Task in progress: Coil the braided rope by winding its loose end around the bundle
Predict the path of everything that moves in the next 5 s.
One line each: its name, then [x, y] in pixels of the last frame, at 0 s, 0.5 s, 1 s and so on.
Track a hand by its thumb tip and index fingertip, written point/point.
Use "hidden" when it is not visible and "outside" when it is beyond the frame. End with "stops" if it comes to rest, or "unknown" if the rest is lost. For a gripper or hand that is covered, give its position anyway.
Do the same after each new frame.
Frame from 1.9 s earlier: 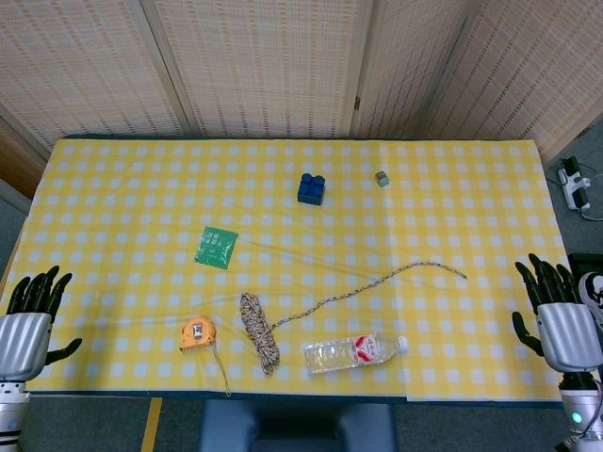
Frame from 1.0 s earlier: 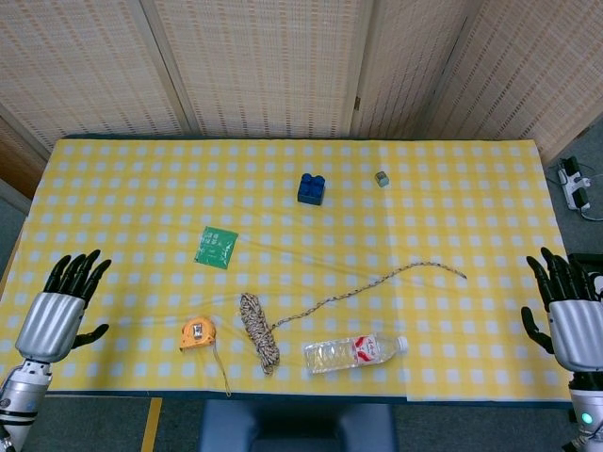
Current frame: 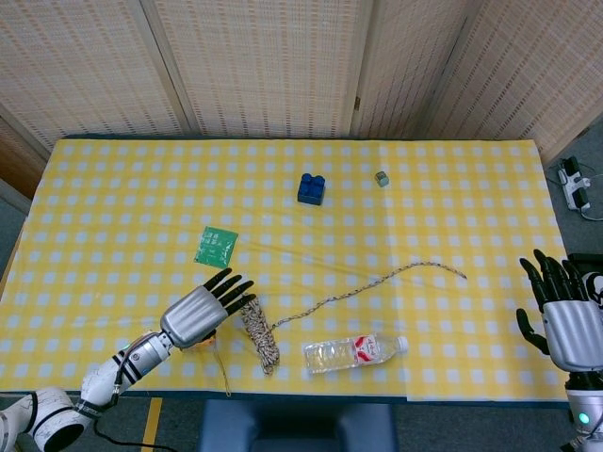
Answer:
braided rope bundle: [272, 328] [272, 328] [272, 328] [273, 328] [273, 327] [273, 323] [273, 308] [268, 294] stops
left robot hand: [216, 331]/[255, 296] [243, 331]/[276, 302] [249, 331]/[277, 304] [249, 331]/[274, 307] [249, 331]/[270, 309] [246, 327]/[267, 305] [240, 311]/[259, 288] [233, 302]/[246, 278] stops
right robot hand: [519, 310]/[521, 259] [516, 310]/[518, 259] [518, 311]/[520, 261] [519, 312]/[521, 261] [519, 313]/[520, 262] [519, 313]/[520, 262] [516, 311]/[517, 261] [475, 301]/[467, 271] [437, 283]/[428, 264] [411, 270]/[405, 254] [403, 274]/[401, 259]

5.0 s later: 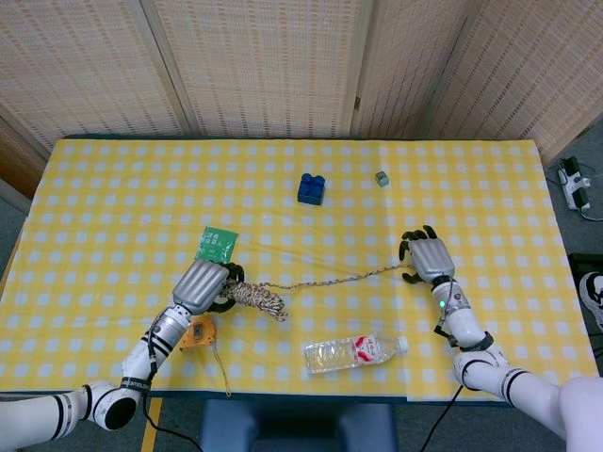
braided rope bundle: [268, 292] [265, 291] [264, 290] [263, 283] [264, 260] [265, 243] [282, 252] [297, 255] [282, 239] [255, 223] [240, 221]
left robot hand: [234, 302]/[242, 279] [231, 300]/[239, 277] [230, 299]/[238, 276] [230, 294]/[238, 270] [236, 273]/[241, 249] [236, 256]/[238, 232] [264, 265]/[266, 242] [279, 270]/[281, 246] [268, 259]/[270, 232] [242, 243]/[241, 215] [225, 239]/[224, 211]
right robot hand: [403, 274]/[401, 259] [400, 268]/[399, 261] [399, 266]/[399, 262] [396, 266]/[395, 261] [370, 268]/[368, 262] [318, 279]/[311, 269] [295, 255]/[286, 241] [311, 226]/[305, 215] [319, 229]/[313, 218] [315, 265]/[307, 254] [301, 278]/[293, 268]

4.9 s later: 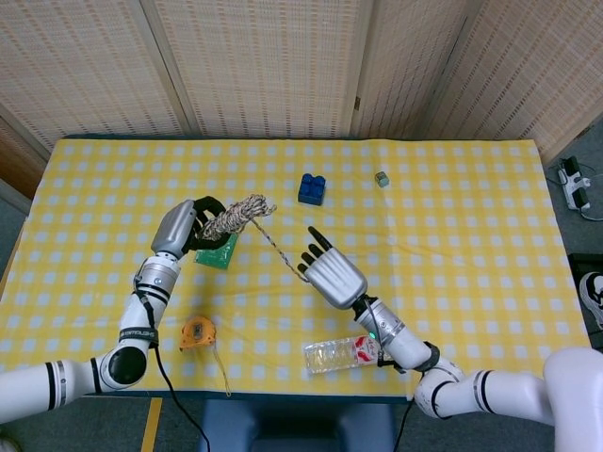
braided rope bundle: [241, 220] [237, 222] [234, 225] [238, 236] [248, 242] [259, 246] [269, 249] [267, 242] [258, 234] [248, 231] [244, 231]
left robot hand: [226, 238]/[224, 210] [222, 240]/[221, 214] [220, 242]/[219, 217] [229, 248]/[229, 224] [238, 255]/[240, 230] [245, 261]/[248, 236] [252, 265]/[255, 239] [248, 259]/[252, 233] [242, 252]/[245, 226] [233, 248]/[235, 223] [229, 248]/[231, 223]
right robot hand: [308, 281]/[301, 270] [271, 268]/[264, 257] [239, 255]/[234, 244] [242, 239]/[235, 228] [257, 226]/[250, 214] [269, 217]/[263, 207] [278, 211]/[273, 203] [285, 216]/[279, 208] [298, 236]/[275, 200] [352, 255]/[327, 211] [432, 293]/[416, 246]

